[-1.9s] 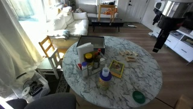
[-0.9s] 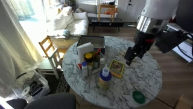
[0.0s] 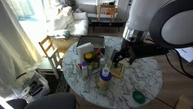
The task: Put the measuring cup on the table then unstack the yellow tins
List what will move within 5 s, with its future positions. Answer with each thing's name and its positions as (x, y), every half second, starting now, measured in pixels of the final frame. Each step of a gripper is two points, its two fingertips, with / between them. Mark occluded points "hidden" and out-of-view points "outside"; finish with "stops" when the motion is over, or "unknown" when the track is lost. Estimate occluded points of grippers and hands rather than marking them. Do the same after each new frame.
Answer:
clear measuring cup: (106, 71) (106, 71) (106, 71) (107, 67) (110, 61) (113, 57) (117, 58) (122, 62) (127, 67) (129, 72) (129, 73)
gripper: (130, 63)/(116, 66) (118, 69)/(104, 69) (111, 71)/(98, 69) (108, 71)/(100, 70) (109, 64)/(103, 64) (117, 54)/(112, 55) (117, 55)/(112, 56) (124, 62)/(120, 63) (129, 65)/(126, 67) (131, 71)/(127, 72) (129, 66)/(123, 69)

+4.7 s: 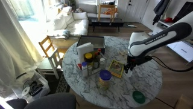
gripper: (131, 71)/(127, 73) (128, 65)/(120, 68) (122, 71)/(111, 73) (122, 70)/(111, 72) (116, 76)/(106, 79) (111, 76)/(101, 80) (112, 74)/(103, 79) (111, 70)/(100, 72) (112, 71)/(100, 72) (110, 73)/(98, 72) (109, 72)/(96, 72)

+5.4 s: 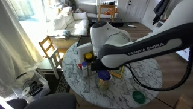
gripper: (109, 70)/(98, 71) (109, 71)/(97, 72) (110, 71)/(99, 72) (111, 71)/(100, 73) (111, 73)/(99, 73) (112, 72)/(100, 73) (112, 74)/(100, 74) (112, 74)/(100, 75) (111, 74)/(99, 75) (111, 73)/(100, 75) (113, 73)/(102, 76)

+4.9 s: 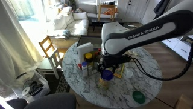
purple tin lid: (107, 75) (107, 74) (111, 75) (112, 77) (112, 77) (113, 77) (113, 77) (113, 78) (112, 77) (110, 76) (109, 75)
gripper: (113, 73)/(102, 76) (113, 75)/(102, 78) (112, 76)/(102, 79) (113, 76)/(102, 79) (112, 76)/(102, 80) (111, 75)/(101, 79) (111, 76)/(100, 81) (109, 78)/(98, 83) (107, 77)/(97, 82) (105, 76)/(95, 81) (105, 77)/(94, 81)

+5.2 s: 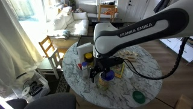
gripper: (104, 77)/(93, 82) (103, 79)/(92, 82) (102, 75)/(91, 78) (108, 68)/(99, 70) (112, 69)/(103, 71) (113, 72)/(105, 74) (114, 73)/(106, 75) (114, 73)/(105, 75) (113, 74)/(104, 75) (113, 74)/(104, 75) (116, 75)/(107, 76)

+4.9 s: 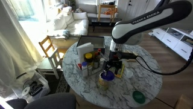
purple tin lid: (109, 75) (108, 76) (108, 76) (107, 76) (106, 76) (106, 76) (105, 76) (105, 75) (104, 75) (104, 75) (106, 71)
yellow tin: (104, 79) (104, 79) (104, 79) (104, 79) (104, 79) (104, 79) (104, 79) (104, 79) (104, 78) (103, 78) (105, 74)
gripper: (116, 74)/(106, 76) (116, 76)/(107, 77) (115, 77)/(106, 79) (114, 77)/(105, 79) (113, 77)/(104, 80) (114, 76)/(105, 79) (112, 76)/(102, 79) (110, 76)/(101, 79) (110, 76)/(100, 79) (110, 76)/(100, 80) (110, 72)/(101, 75)

